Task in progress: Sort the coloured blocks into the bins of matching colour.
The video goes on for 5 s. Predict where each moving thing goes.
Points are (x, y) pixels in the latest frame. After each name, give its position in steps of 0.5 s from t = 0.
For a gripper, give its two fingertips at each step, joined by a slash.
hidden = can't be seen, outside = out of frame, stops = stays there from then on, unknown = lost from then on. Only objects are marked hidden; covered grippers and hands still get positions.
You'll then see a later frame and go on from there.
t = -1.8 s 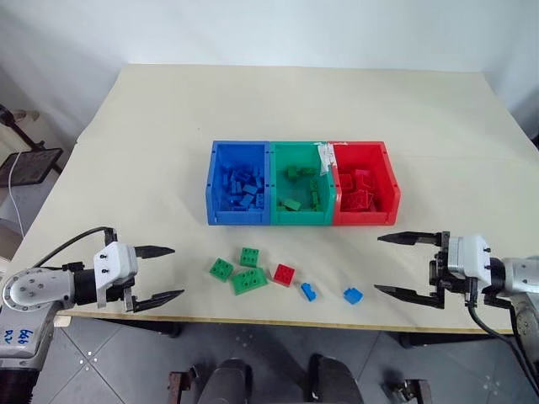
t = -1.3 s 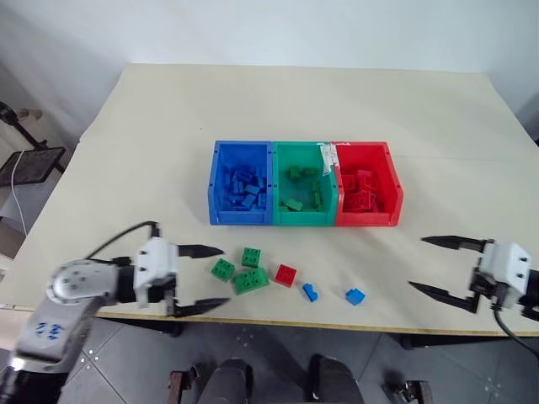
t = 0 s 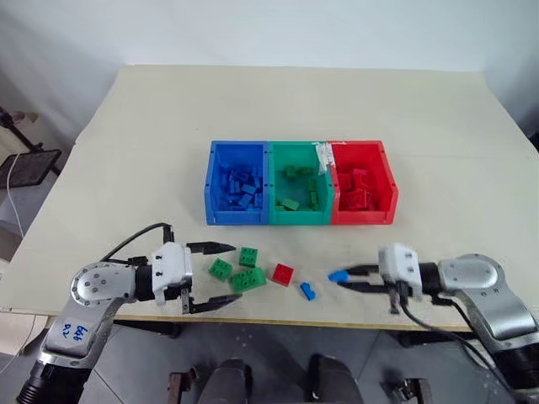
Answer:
blue square block: (339, 276) (288, 247) (238, 217) (216, 205) (218, 204) (222, 203) (213, 206) (209, 207) (209, 207) (214, 206) (219, 205)
narrow blue block: (307, 291) (306, 291) (304, 291) (301, 290) (303, 290) (306, 286) (262, 217) (227, 186) (219, 185) (224, 184) (230, 184)
red square block: (282, 274) (280, 275) (279, 275) (276, 275) (277, 274) (281, 274) (274, 274) (271, 275) (270, 275) (274, 275) (279, 274)
long green block: (248, 280) (246, 281) (243, 282) (241, 281) (242, 281) (245, 280) (239, 282) (236, 283) (236, 284) (240, 282) (244, 281)
green square block: (248, 257) (246, 257) (243, 258) (241, 258) (242, 258) (245, 256) (238, 258) (235, 260) (235, 260) hidden hidden
green square block: (220, 269) (217, 270) (215, 271) (213, 272) (214, 271) (217, 269) (210, 272) (207, 274) (207, 274) (211, 273) (216, 271)
left gripper: (237, 248)/(243, 295) (228, 238)/(239, 283) (219, 228)/(236, 272) (243, 237)/(249, 282) (245, 248)/(245, 296) (230, 249)/(232, 295) (200, 241)/(214, 283) (178, 240)/(200, 278) (164, 237)/(183, 272) (213, 241)/(221, 278) (276, 248)/(273, 288)
right gripper: (340, 271)/(337, 284) (325, 243)/(318, 269) (310, 214)/(300, 253) (373, 249)/(365, 294) (332, 259)/(332, 304) (305, 274)/(306, 293) (265, 213)/(263, 224) (240, 166)/(231, 190) (315, 212)/(309, 255) (358, 242)/(351, 289) (388, 262)/(377, 310)

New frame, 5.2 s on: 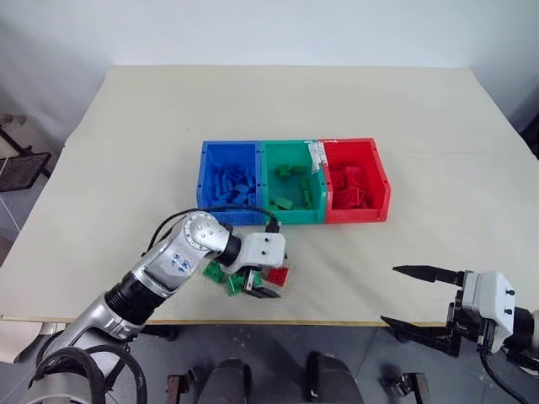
narrow blue block: (228, 184) (236, 182) (239, 182) (237, 182) (232, 183) (232, 183) (232, 183) (232, 183) (235, 183) hidden hidden
red square block: (277, 274) (302, 251) (368, 154) (348, 180) (344, 183) (344, 183) (343, 183) (343, 183) (347, 184) stops
long green block: (243, 282) (248, 279) (251, 279) (249, 279) (246, 280) (246, 280) (245, 280) (244, 280) (252, 279) (312, 175) (305, 178)
left gripper: (286, 258)/(280, 296) (305, 242)/(307, 261) (368, 139)/(383, 160) (338, 149)/(357, 185) (233, 194)/(241, 233) (193, 224)/(201, 265) (221, 250)/(223, 292) (248, 265)/(248, 304) (249, 269)/(253, 289) (300, 170)/(312, 190) (252, 187)/(267, 212)
right gripper: (392, 268)/(380, 316) (407, 258)/(387, 301) (456, 228)/(410, 253) (433, 216)/(389, 244) (369, 213)/(344, 255) (339, 234)/(332, 282) (349, 251)/(344, 298) (354, 253)/(346, 300) (354, 263)/(349, 311) (424, 223)/(392, 255) (405, 221)/(378, 256)

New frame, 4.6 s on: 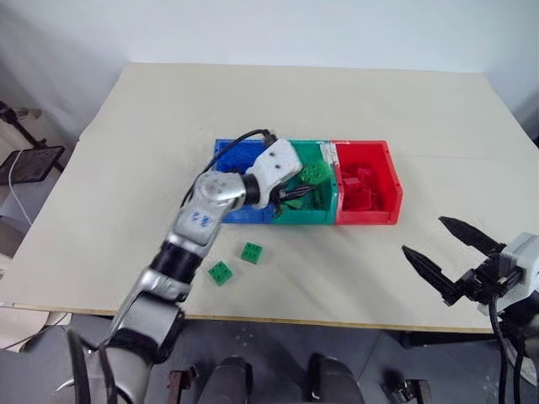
red square block: (351, 184) (348, 184) (345, 184) (344, 184) (345, 184) (343, 184) (341, 184) (333, 183) (338, 184) (343, 184) (343, 184)
long green block: (314, 173) (302, 179) (290, 185) (288, 186) (289, 186) (287, 186) (285, 185) (277, 184) (283, 184) (287, 184) (287, 184)
green square block: (251, 253) (249, 254) (246, 254) (246, 254) (247, 254) (256, 244) (282, 218) (296, 197) (301, 197) (306, 197) (306, 197)
green square block: (220, 274) (218, 274) (215, 275) (214, 275) (213, 274) (212, 275) (211, 275) (204, 279) (208, 276) stops
left gripper: (303, 167)/(318, 187) (239, 192)/(254, 219) (175, 216)/(190, 250) (195, 226)/(205, 262) (239, 236)/(240, 270) (262, 227)/(263, 256) (279, 186)/(288, 220) (269, 171)/(275, 215) (230, 212)/(233, 256) (201, 248)/(201, 289) (219, 266)/(211, 293)
right gripper: (439, 217)/(402, 246) (396, 222)/(372, 258) (354, 226)/(343, 270) (354, 234)/(344, 279) (367, 247)/(355, 290) (379, 245)/(363, 287) (392, 227)/(368, 265) (382, 224)/(361, 267) (354, 241)/(346, 286) (333, 256)/(334, 303) (334, 263)/(334, 309)

